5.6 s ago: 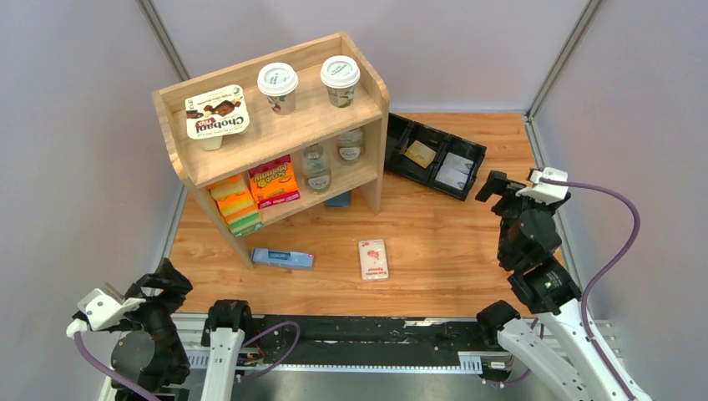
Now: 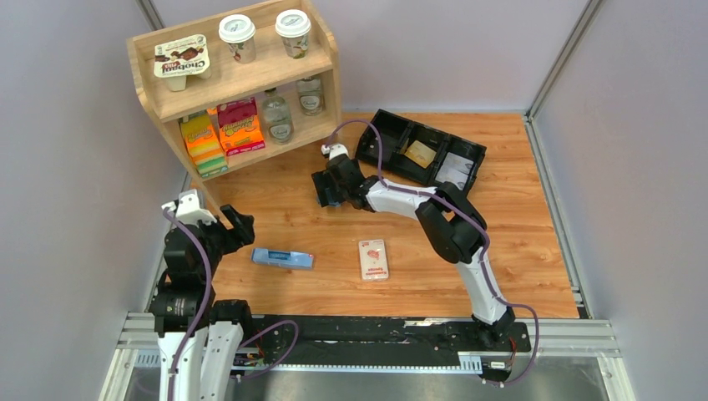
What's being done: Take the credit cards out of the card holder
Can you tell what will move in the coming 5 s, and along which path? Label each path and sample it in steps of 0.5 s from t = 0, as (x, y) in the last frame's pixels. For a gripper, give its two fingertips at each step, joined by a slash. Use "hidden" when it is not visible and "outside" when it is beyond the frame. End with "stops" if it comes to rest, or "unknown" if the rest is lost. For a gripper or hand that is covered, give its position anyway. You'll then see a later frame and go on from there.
blue card holder: (335, 193) (342, 203) (354, 217) (356, 221) stops
robot's left gripper: (225, 224)/(251, 216) (236, 224)/(261, 217) (263, 224)/(282, 218) (293, 219)/(311, 213) (295, 221)/(313, 217) (328, 212)/(343, 212) (351, 215)/(359, 216) (352, 220)/(360, 222) (353, 219)/(353, 219) (333, 225)/(341, 227) (346, 218)/(356, 222)
robot's right gripper: (325, 196)/(350, 186) (344, 208)/(353, 204) (361, 222)/(378, 217) (366, 214)/(375, 216) (363, 221)/(367, 222) (364, 223)/(364, 223) (366, 224)/(366, 224) stops

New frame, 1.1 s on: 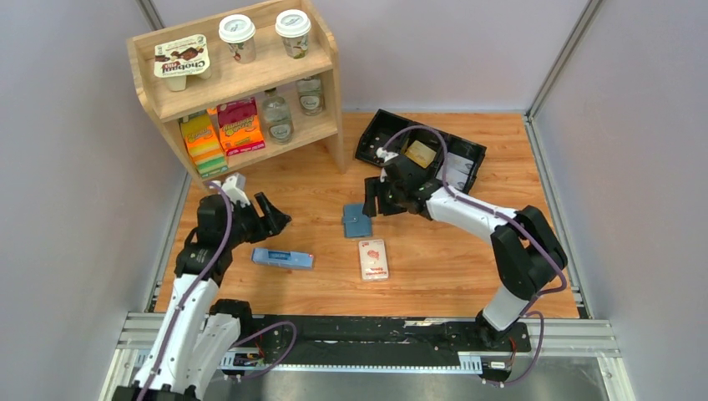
robot's left gripper: (271, 224)/(290, 217) (293, 216)/(311, 211) (299, 221)/(317, 218) (336, 212)/(347, 213) (353, 217)/(361, 218) (352, 220)/(357, 221) (352, 219)/(352, 219) (336, 221)/(347, 224) (349, 217)/(359, 222) (352, 220)/(361, 225) (354, 220)/(354, 220)
robot's right gripper: (364, 212)/(382, 209) (363, 218)/(373, 220) (364, 222)/(364, 222) (364, 224)/(365, 224) (366, 224)/(366, 224) stops

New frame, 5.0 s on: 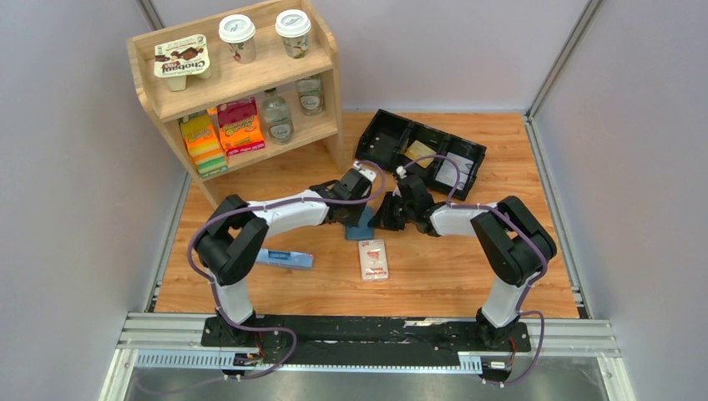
robot's left gripper: (352, 219)/(352, 219) (338, 216)/(338, 216) (377, 193)/(377, 193) (342, 189)/(342, 189) (320, 214)/(320, 214) (321, 216)/(321, 216) (322, 217)/(322, 217) (322, 217)/(322, 217) (321, 217)/(321, 217) (321, 217)/(321, 217) (316, 207)/(320, 206)
robot's right gripper: (371, 224)/(371, 224) (373, 221)/(382, 223) (390, 200)/(417, 208) (380, 212)/(404, 217) (367, 210)/(381, 214) (361, 204)/(376, 208) (363, 202)/(380, 206) (361, 200)/(377, 203) (361, 201)/(376, 204) (348, 209)/(360, 210) (333, 222)/(344, 223)

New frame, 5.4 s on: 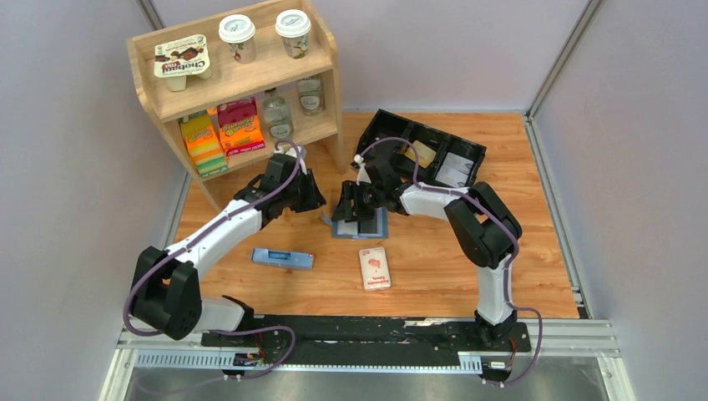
robot's left gripper: (320, 202)/(325, 202) (344, 201)/(349, 200) (355, 213)/(360, 212) (345, 220)/(350, 219) (348, 216)/(353, 215) (351, 217)/(356, 215) (357, 220)/(360, 219) (357, 219)/(357, 219) (349, 221)/(349, 221) (348, 221)/(348, 221) (352, 215)/(352, 215)
robot's right gripper: (333, 218)/(345, 219) (360, 199)/(369, 199) (372, 216)/(377, 216) (372, 216)/(376, 216) (374, 212)/(378, 213) (375, 217)/(377, 217) (372, 216)/(374, 217) (371, 215)/(373, 216) (367, 215)/(368, 215) (366, 215)/(367, 215) (372, 209)/(375, 210)

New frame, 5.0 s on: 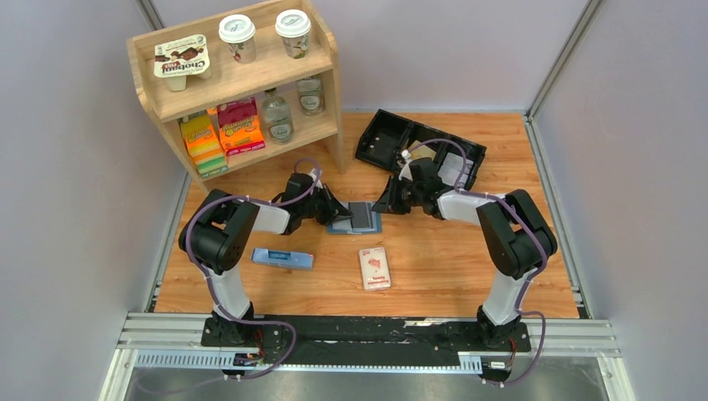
black credit card: (360, 215) (360, 215) (360, 215) (360, 215) (359, 215) (356, 215) (354, 215) (351, 215) (346, 213) (345, 206) (354, 194)
robot's left gripper: (352, 214)/(352, 214) (353, 214)/(353, 214) (353, 214)/(353, 214) (352, 214)/(352, 214) (350, 216)/(350, 216) (348, 215)/(348, 215) (344, 217)/(348, 214) (349, 213)/(349, 213) (336, 215)/(336, 215) (333, 207)/(333, 207) (346, 198)/(346, 198)
robot's right gripper: (372, 208)/(375, 209) (366, 209)/(368, 210) (368, 211)/(369, 211) (370, 211)/(370, 212) (370, 212)/(370, 212) (370, 212)/(370, 212) (370, 212)/(370, 212) (370, 212)/(370, 212) (370, 211)/(370, 211) (374, 198)/(378, 199) (367, 179)/(379, 189)

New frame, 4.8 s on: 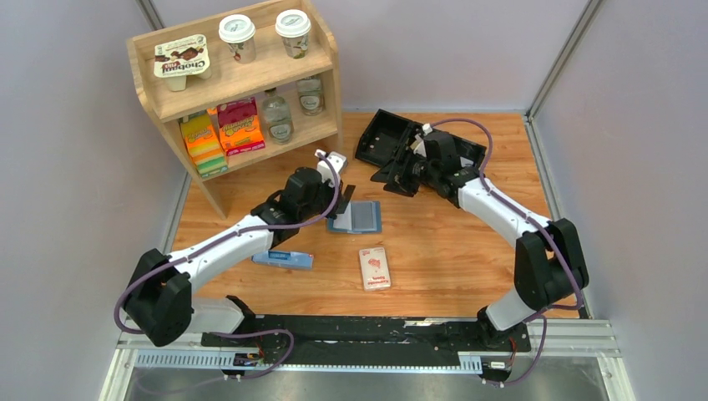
black credit card: (346, 198) (373, 185) (385, 187) (385, 181) (386, 154) (383, 145) stops
robot's left gripper: (343, 198)/(343, 198) (350, 198)/(350, 198) (354, 201)/(354, 201) (346, 196)/(353, 202) (336, 195)/(346, 198) (335, 201)/(345, 202) (339, 203)/(348, 204) (342, 209)/(350, 209) (335, 215)/(341, 215) (331, 221)/(335, 221) (332, 222)/(336, 222)
robot's right gripper: (372, 178)/(383, 187) (359, 181)/(372, 193) (357, 190)/(363, 195) (368, 183)/(368, 183) (391, 152)/(391, 152) (388, 132)/(388, 132) (384, 135)/(392, 140) (386, 147)/(399, 151) (360, 210)/(370, 211) stops

